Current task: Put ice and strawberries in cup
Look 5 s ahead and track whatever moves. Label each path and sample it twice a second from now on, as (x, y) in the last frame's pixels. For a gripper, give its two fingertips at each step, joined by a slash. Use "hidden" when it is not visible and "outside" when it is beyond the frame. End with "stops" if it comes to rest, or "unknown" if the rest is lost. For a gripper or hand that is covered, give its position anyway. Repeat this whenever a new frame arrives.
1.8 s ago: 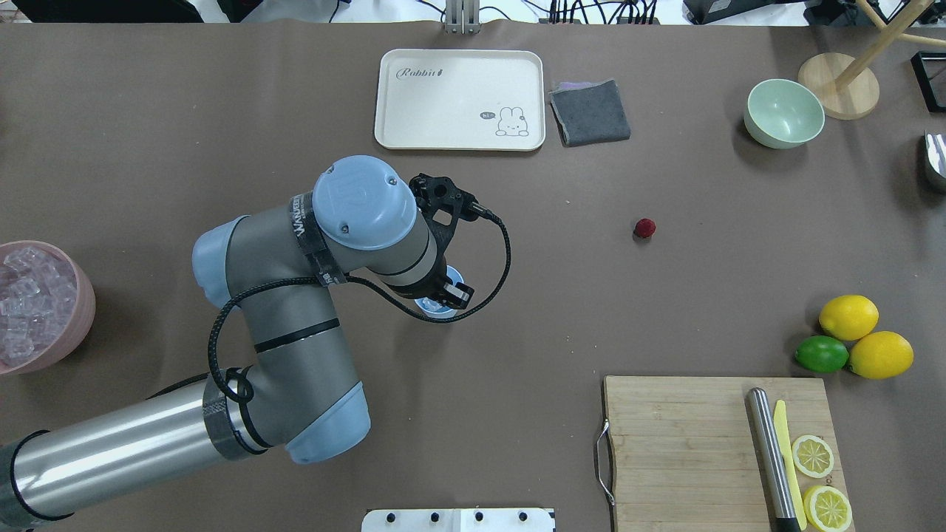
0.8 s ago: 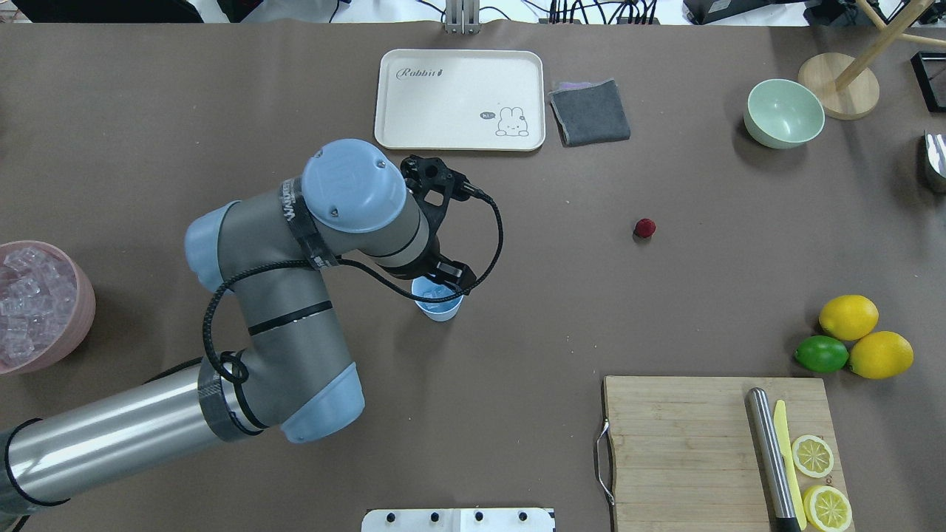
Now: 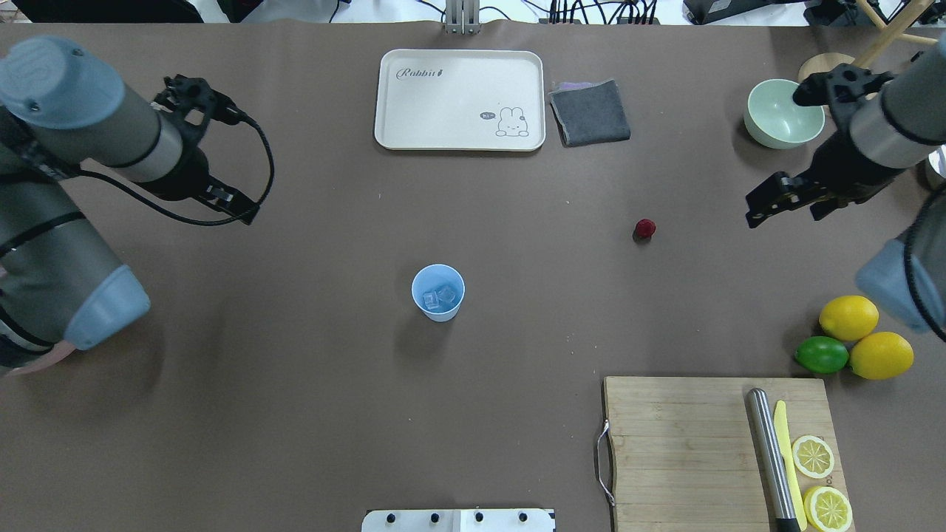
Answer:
red strawberry: (645, 228) (645, 228) (645, 228) (645, 228) (645, 228) (618, 227) (575, 226) (526, 235) (443, 302) (429, 304) (432, 292)
robot's left gripper: (197, 191)/(249, 216) (101, 156)/(155, 182) (75, 154)/(131, 179) (64, 154)/(121, 178) (57, 157)/(115, 181) (55, 158)/(113, 182) (31, 145)/(88, 171) outside/(16, 149) outside/(3, 151) outside outside
robot's right gripper: (748, 223)/(807, 216) (658, 234)/(710, 225) (623, 235)/(671, 227) (615, 227)/(655, 221) (623, 229)/(657, 224) (632, 227)/(650, 224) (579, 206)/(598, 206) (467, 263)/(487, 264) (415, 314)/(436, 314) (409, 296)/(431, 297) (422, 286)/(444, 286)

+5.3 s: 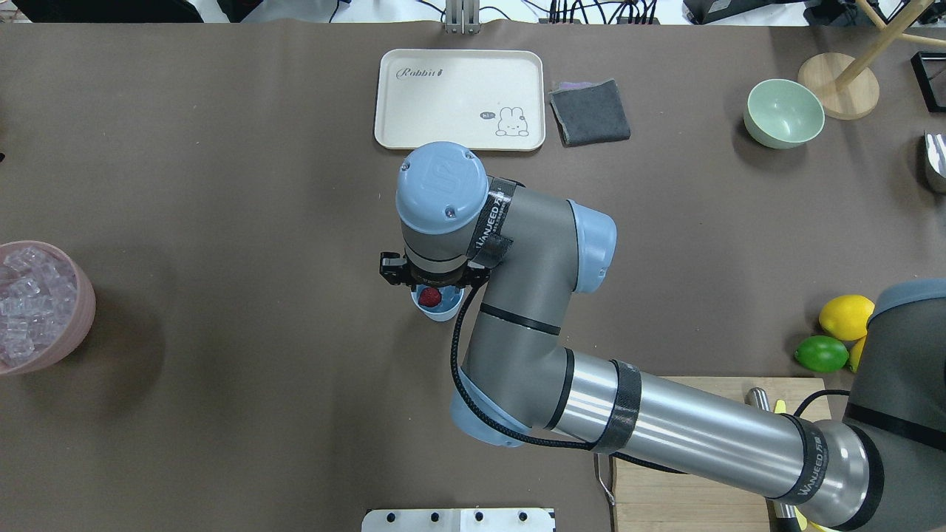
robot's right gripper: (414, 281)/(458, 283) (507, 214)/(569, 212) (774, 138)/(834, 122) outside outside outside outside outside outside stops

